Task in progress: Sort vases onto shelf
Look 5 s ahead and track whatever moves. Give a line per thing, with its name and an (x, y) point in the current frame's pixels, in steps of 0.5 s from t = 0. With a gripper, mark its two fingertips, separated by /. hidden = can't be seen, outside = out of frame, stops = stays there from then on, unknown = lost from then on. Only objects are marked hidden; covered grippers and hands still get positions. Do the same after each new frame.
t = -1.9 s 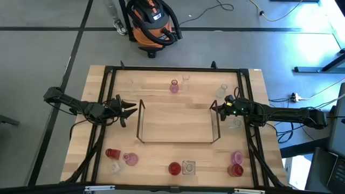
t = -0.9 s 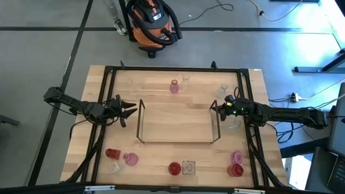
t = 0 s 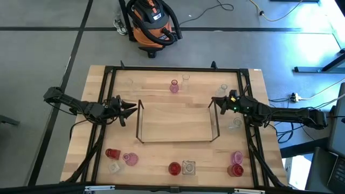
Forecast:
robot's left gripper: (137, 105)/(138, 109) (136, 103)/(137, 106) (136, 104)/(136, 105) (135, 102)/(135, 104) (109, 80)/(106, 84) (113, 67)/(116, 70) (130, 74)/(134, 76) (127, 69)/(131, 72) (122, 76)/(127, 80) (124, 79)/(129, 82) (127, 81)/(129, 82)
robot's right gripper: (212, 98)/(212, 98) (211, 100)/(211, 100) (215, 92)/(215, 92) (223, 82)/(223, 82) (234, 71)/(234, 71) (218, 66)/(218, 66) (217, 60)/(215, 57) stops

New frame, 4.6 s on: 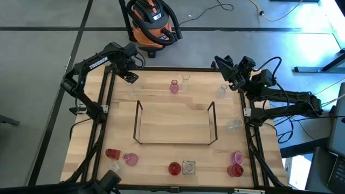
clear glass vase: (131, 87) (131, 87) (132, 87) (138, 85) (156, 97) (163, 105) (154, 107) (151, 110) stops
robot's left gripper: (125, 79)/(129, 83) (129, 82)/(129, 82) (128, 85)/(128, 85) (137, 77)/(137, 78) (155, 96)/(155, 96) (160, 101)/(160, 101) (150, 103)/(150, 103) (147, 103)/(147, 104) (148, 104)/(148, 105) (146, 103)/(148, 106) (140, 100)/(142, 103)
robot's right gripper: (217, 61)/(215, 57) (217, 61)/(215, 57) (216, 62)/(214, 58) (214, 62)/(212, 58) (213, 63)/(212, 59) (214, 64)/(212, 60) (214, 68)/(212, 63) stops

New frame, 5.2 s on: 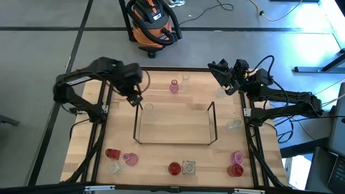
red square glass vase: (113, 154) (113, 154) (113, 154) (112, 154) (112, 154) (111, 149) (117, 134) (138, 117) (152, 113) (167, 108) (171, 108)
robot's left gripper: (134, 97)/(136, 99) (114, 123)/(115, 126) (106, 137)/(108, 141) (105, 148)/(108, 151) (107, 149)/(109, 152) (105, 151)/(106, 151) (110, 129)/(110, 129) (134, 115)/(134, 116) (161, 98)/(161, 98) (168, 100)/(168, 100) (166, 106)/(166, 107)
robot's right gripper: (210, 68)/(208, 64) (208, 69)/(207, 65) (206, 70)/(205, 66) (206, 70)/(205, 66) (206, 70)/(205, 66) (206, 69)/(205, 65) (206, 69)/(205, 65) (207, 68)/(206, 64) (213, 66)/(212, 62) (233, 59)/(233, 54) (231, 61)/(231, 57)

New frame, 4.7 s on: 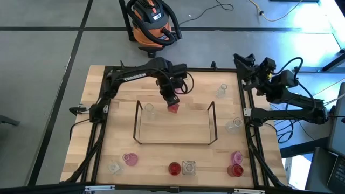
red square glass vase: (172, 106) (169, 110) (166, 114) stops
robot's left gripper: (170, 103)/(170, 103) (164, 109)/(164, 110) (165, 109)/(165, 110) (164, 108)/(165, 111) (166, 104)/(167, 107) (168, 94)/(169, 96) (148, 72)/(150, 75) (141, 67)/(143, 71) (143, 75)/(144, 79) (145, 77)/(147, 81) (139, 79)/(140, 82)
robot's right gripper: (233, 59)/(233, 55) (230, 61)/(230, 57) (228, 62)/(228, 58) (228, 62)/(228, 58) (228, 62)/(228, 58) (226, 62)/(226, 59) (189, 72)/(191, 68) (173, 68)/(176, 64) (173, 77)/(176, 74) (174, 78)/(176, 77) (176, 83)/(179, 81)

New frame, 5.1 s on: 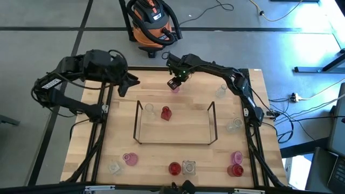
pink glass vase: (175, 87) (175, 88) (180, 98) (182, 105) (185, 112) (184, 113) (183, 114) (183, 114) (188, 115) (195, 114) (198, 112)
robot's right gripper: (177, 85)/(180, 83) (176, 87)/(176, 87) (181, 97)/(181, 97) (180, 107)/(180, 107) (189, 109)/(189, 109) (185, 111)/(185, 111) (184, 111)/(185, 110) (184, 112)/(185, 111) (189, 112)/(189, 112) (198, 110)/(198, 110) (201, 113)/(201, 113)

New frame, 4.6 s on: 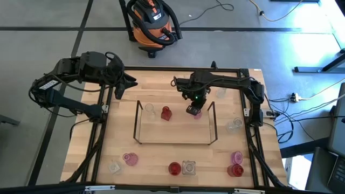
robot's right gripper: (199, 109)/(199, 109) (202, 114)/(202, 114) (203, 111)/(203, 111) (204, 108)/(204, 108) (204, 109)/(204, 109) (203, 111)/(204, 111) (203, 111)/(203, 111) (202, 112)/(204, 109) (201, 109)/(204, 105) (193, 72)/(197, 70) (189, 74)/(191, 73)

